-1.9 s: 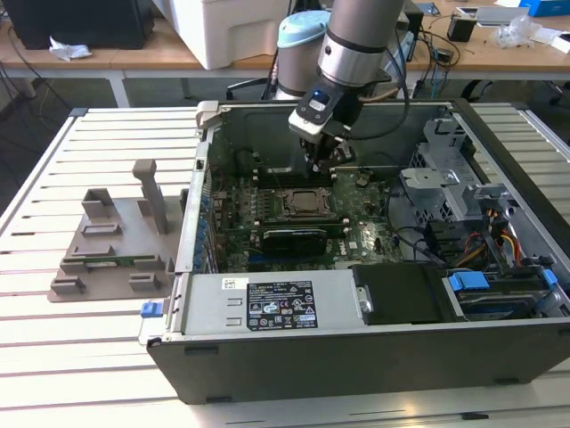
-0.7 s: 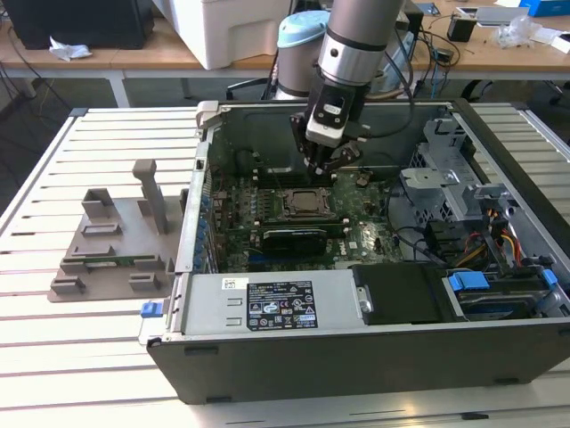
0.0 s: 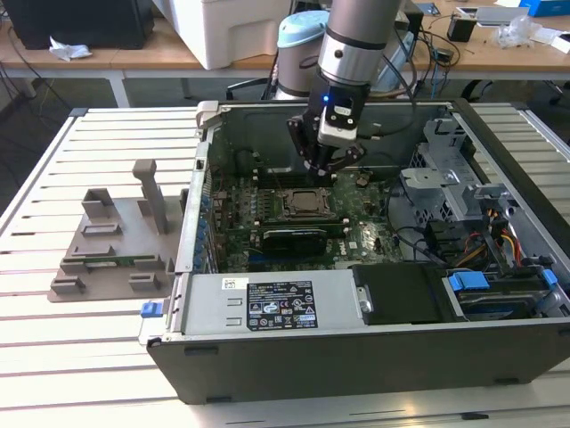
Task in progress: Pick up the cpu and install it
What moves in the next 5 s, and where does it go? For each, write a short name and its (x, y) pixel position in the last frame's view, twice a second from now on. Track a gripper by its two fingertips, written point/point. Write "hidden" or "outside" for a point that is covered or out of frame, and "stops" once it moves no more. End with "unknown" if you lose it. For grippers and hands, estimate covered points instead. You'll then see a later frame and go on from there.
gripper: (312, 183)/(311, 183) (313, 184)/(312, 184) (314, 186)/(314, 186) (315, 187)/(315, 187) (317, 188)/(316, 188) (318, 189)/(318, 189) (318, 183)/(318, 183) (317, 179)/(317, 179) (317, 179)/(317, 179) (325, 180)/(324, 180) (326, 179)/(326, 179)

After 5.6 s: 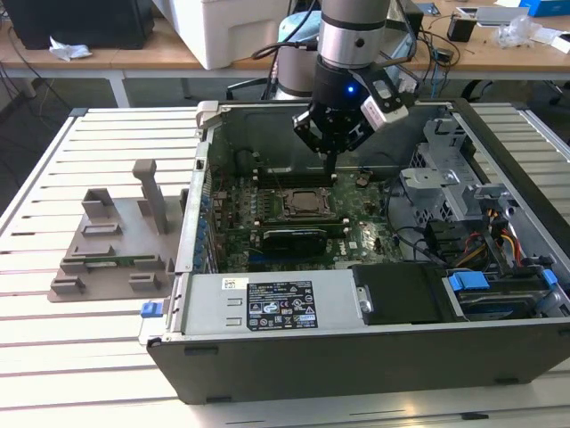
metal CPU socket lever: (278, 181) (278, 181) (278, 181) (278, 181) (278, 181) (278, 181) (278, 181) (278, 181) (282, 181) (287, 181) (292, 181)
gripper: (328, 170)/(327, 170) (327, 169)/(326, 169) (318, 170)/(317, 170) (310, 170)/(309, 170) (291, 170)/(290, 170) (279, 168)/(278, 168) (266, 165)/(266, 165) (261, 163)/(261, 163) (262, 164)/(261, 164) (275, 164)/(275, 164) (287, 165)/(286, 165)

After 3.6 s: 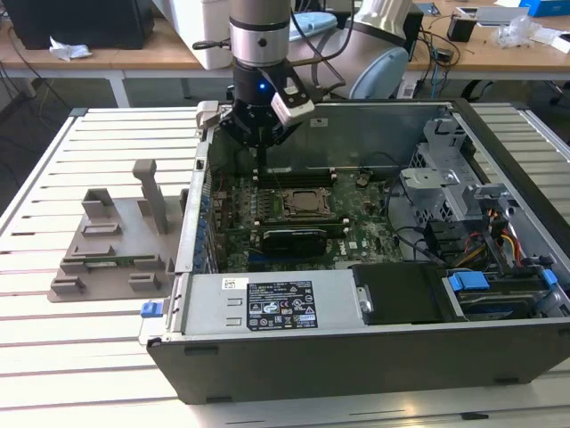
metal CPU socket lever: (278, 181) (283, 181) (288, 181) (293, 181) (298, 181) (300, 181) (300, 181) stops
gripper: (261, 163)/(261, 163) (265, 164)/(264, 164) (277, 164)/(277, 164) (288, 165)/(287, 165) (291, 170)/(291, 170) (291, 170)/(291, 170) (292, 175)/(291, 175) (297, 176)/(297, 176) (298, 176)/(297, 176) (300, 177)/(300, 177) (305, 179)/(305, 179)

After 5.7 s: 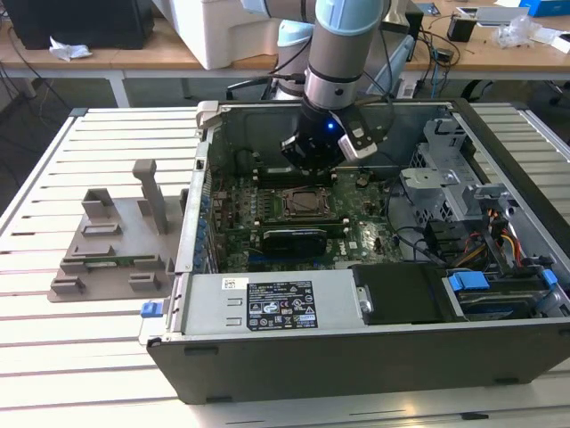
gripper: (309, 182)/(309, 182) (310, 185)/(310, 185) (311, 187)/(311, 187) (312, 187)/(312, 187) (312, 187)/(311, 187) (312, 184)/(312, 184) (313, 189)/(313, 189) (315, 197)/(314, 197) (316, 188)/(316, 188) (318, 172)/(317, 172) (318, 171)/(317, 171)

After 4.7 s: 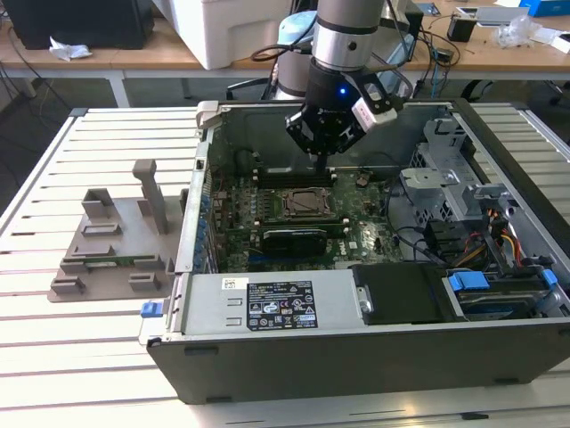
gripper: (318, 171)/(317, 171) (318, 171)/(317, 171) (318, 171)/(317, 171) (318, 175)/(318, 175) (318, 185)/(317, 185) (317, 185)/(317, 185) (317, 191)/(316, 191) (316, 192)/(316, 192) (316, 195)/(315, 195) (313, 200)/(313, 200) (311, 203)/(311, 203)

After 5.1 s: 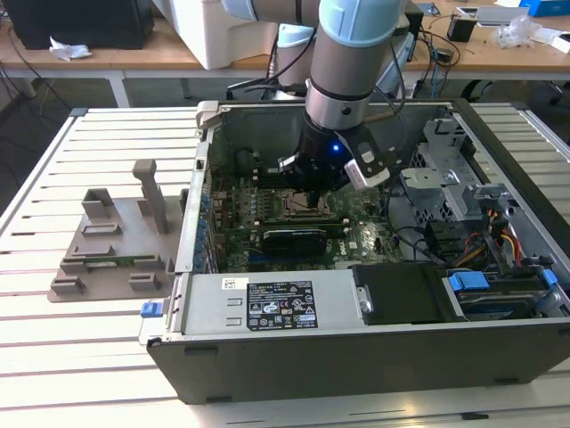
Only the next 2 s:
gripper: (311, 204)/(311, 204) (311, 209)/(311, 209) (303, 214)/(303, 214) (297, 215)/(297, 215) (291, 216)/(291, 216)

